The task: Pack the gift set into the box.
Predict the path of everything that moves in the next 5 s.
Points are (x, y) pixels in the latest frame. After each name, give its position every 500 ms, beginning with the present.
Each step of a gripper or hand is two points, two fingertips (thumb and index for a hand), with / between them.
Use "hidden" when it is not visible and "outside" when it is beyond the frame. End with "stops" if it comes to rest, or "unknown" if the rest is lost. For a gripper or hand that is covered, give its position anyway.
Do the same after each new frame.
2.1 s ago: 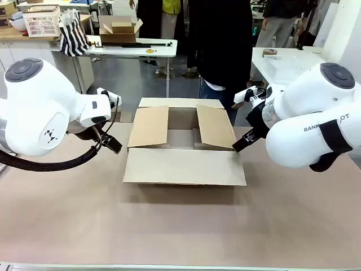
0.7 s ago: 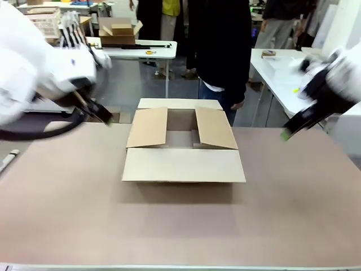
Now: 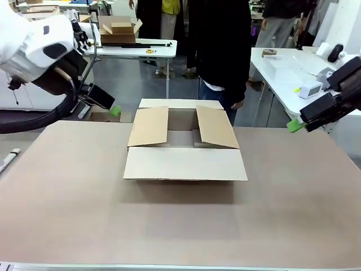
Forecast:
small white rectangular device: (311, 90) (311, 90) (311, 90) (311, 90) (312, 89) (306, 79) (288, 57) (284, 65) stops
hand on the right: (231, 108)/(235, 109) (230, 107)/(234, 108) (234, 103)/(239, 104) (275, 94)/(282, 95) (310, 91)/(319, 91) (301, 84)/(310, 82) (287, 60)/(293, 58) (279, 67)/(287, 68) (278, 66)/(284, 66) (276, 66)/(282, 65) (310, 82)/(318, 83)
robot's left gripper: (116, 112)/(93, 102) (83, 82)/(87, 98) (60, 66)/(74, 92) (56, 66)/(72, 93) (123, 46)/(109, 72) (155, 65)/(130, 79) (155, 65)/(130, 79) (155, 73)/(130, 84) (174, 94)/(145, 96) (179, 120)/(154, 116) (174, 129)/(151, 121)
robot's right gripper: (309, 128)/(292, 127) (304, 112)/(311, 84) (320, 104)/(333, 69) stops

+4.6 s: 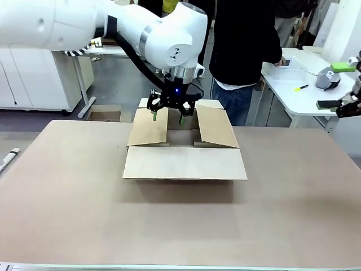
grey CAMPUS fabric pouch: (328, 79) (328, 79) (328, 66) (328, 54) (328, 41) (302, 52) (288, 63) (289, 64) (290, 66) stops
yellow and black highlighter: (301, 88) (301, 88) (301, 88) (301, 88) (301, 88) (301, 88) (301, 88) (301, 88) (301, 88) (301, 88) (289, 71)
hand on the right: (275, 66)/(281, 65) (318, 86)/(327, 88) (321, 74)/(329, 75) (324, 62)/(331, 63) (327, 51)/(333, 51) (300, 60)/(307, 60) (286, 67)/(293, 68) (288, 66)/(295, 68) outside (295, 89)/(300, 92) (286, 71)/(292, 71)
robot's left gripper: (181, 125)/(157, 120) (170, 128)/(148, 119) (162, 126)/(140, 113) (157, 115)/(136, 102) (150, 101)/(126, 89) (140, 106)/(113, 99) (130, 106)/(102, 104) (131, 109)/(106, 115) (118, 114)/(95, 123) stops
robot's right gripper: (318, 105)/(331, 70) (318, 105)/(331, 70) (318, 105)/(331, 70) (318, 105)/(331, 70) (318, 105)/(331, 70) (318, 105)/(331, 70) (318, 105)/(331, 70) (318, 105)/(331, 70) (319, 105)/(331, 70) (319, 105)/(331, 70) (311, 103)/(319, 69)

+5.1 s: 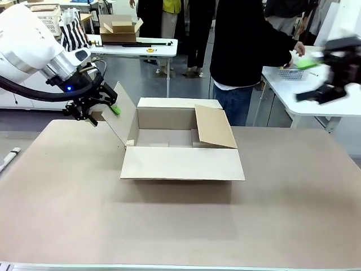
translucent plastic basket: (290, 69) (289, 70) (289, 70) (289, 70) hidden hidden hidden (289, 70) (289, 70) (288, 70) (281, 69)
hand on the left: (298, 54)/(301, 56) (302, 62)/(307, 66) outside outside outside outside outside outside outside outside outside
hand on the right: (284, 66)/(289, 66) outside outside outside outside outside outside (226, 104)/(230, 105) outside outside outside
robot's right gripper: (297, 99)/(298, 68) (226, 105)/(204, 97) (229, 110)/(206, 104) (219, 115)/(192, 117) (211, 125)/(186, 131) (215, 125)/(192, 132) (229, 116)/(205, 123) (251, 104)/(225, 111) (268, 104)/(240, 109) (261, 107)/(234, 111) (266, 117)/(241, 114)

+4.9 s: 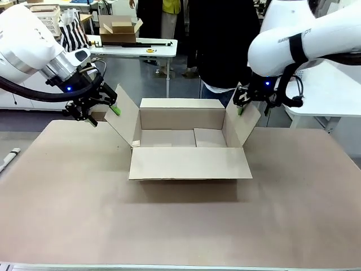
translucent plastic basket: (284, 69) (270, 69) (253, 70) (226, 72) (200, 79) (187, 109) (185, 127) (185, 135) stops
small white rectangular device: hidden hidden hidden (243, 68) (225, 79) (219, 111) (216, 130) (215, 138) stops
grey CAMPUS fabric pouch: hidden hidden (250, 70) (223, 71) (194, 78) (180, 108) (180, 130) (179, 139) stops
hand on the left: outside outside (241, 72)/(239, 80) (203, 68)/(201, 77) (166, 68)/(163, 76) (148, 94)/(140, 98) (148, 118)/(140, 122) (149, 129)/(140, 135) (164, 90)/(159, 98) outside outside
hand on the right: outside outside outside (242, 58)/(248, 61) (223, 65)/(233, 71) (213, 91)/(229, 101) (210, 114)/(227, 121) (209, 127)/(226, 132) (213, 97)/(223, 103) outside outside

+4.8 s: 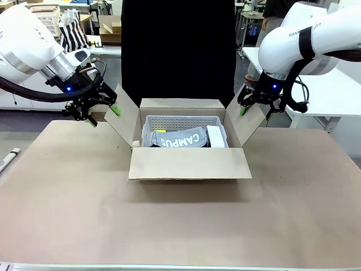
hand on the left: outside outside outside outside outside outside (130, 117)/(118, 119) (139, 115)/(132, 123) (145, 112)/(134, 120) (143, 115)/(138, 121) (138, 119)/(144, 123)
hand on the right: outside outside outside (233, 124)/(237, 127) (232, 124)/(236, 126) (232, 123)/(235, 125) (228, 112)/(236, 114) (225, 107)/(227, 115) (221, 110)/(231, 119) (215, 109)/(225, 117) (208, 108)/(217, 115)
robot's left gripper: (118, 114)/(97, 125) (118, 114)/(97, 125) (119, 105)/(98, 115) (62, 46)/(57, 69) (35, 71)/(43, 95) (39, 62)/(44, 86) stops
robot's right gripper: (266, 120)/(242, 114) (266, 120)/(242, 114) (267, 111)/(243, 104) (336, 58)/(330, 28) (335, 93)/(338, 60) (342, 81)/(345, 47) stops

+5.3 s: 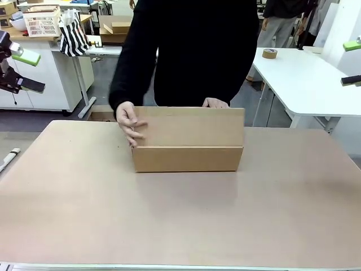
brown cardboard box: (186, 141) (186, 141) (182, 143) (187, 142) (182, 154) (179, 163) stops
hand on the left: (135, 121)/(147, 124) (174, 128)/(171, 144) (177, 130)/(163, 149) (174, 104)/(160, 115) (167, 117)/(153, 123) (164, 125)/(148, 128) stops
hand on the right: (204, 107)/(212, 113) (184, 115)/(189, 120) (173, 115)/(178, 122) (200, 111)/(205, 116) (196, 120)/(204, 125) (194, 126)/(204, 131) stops
robot's left gripper: (39, 63)/(44, 88) (39, 63)/(44, 88) (39, 63)/(44, 88) (39, 63)/(44, 88) (39, 63)/(44, 88) (38, 63)/(44, 88) (38, 63)/(44, 88) (38, 63)/(44, 88) (61, 71)/(62, 84) (126, 76)/(119, 68) (114, 78)/(113, 78)
robot's right gripper: (341, 82)/(344, 48) (341, 82)/(344, 48) (341, 82)/(344, 48) (341, 82)/(344, 48) (341, 82)/(344, 48) (341, 82)/(344, 48) (341, 82)/(344, 48) (341, 82)/(344, 48) (331, 76)/(335, 43) (238, 66)/(241, 57) (244, 116)/(245, 125)

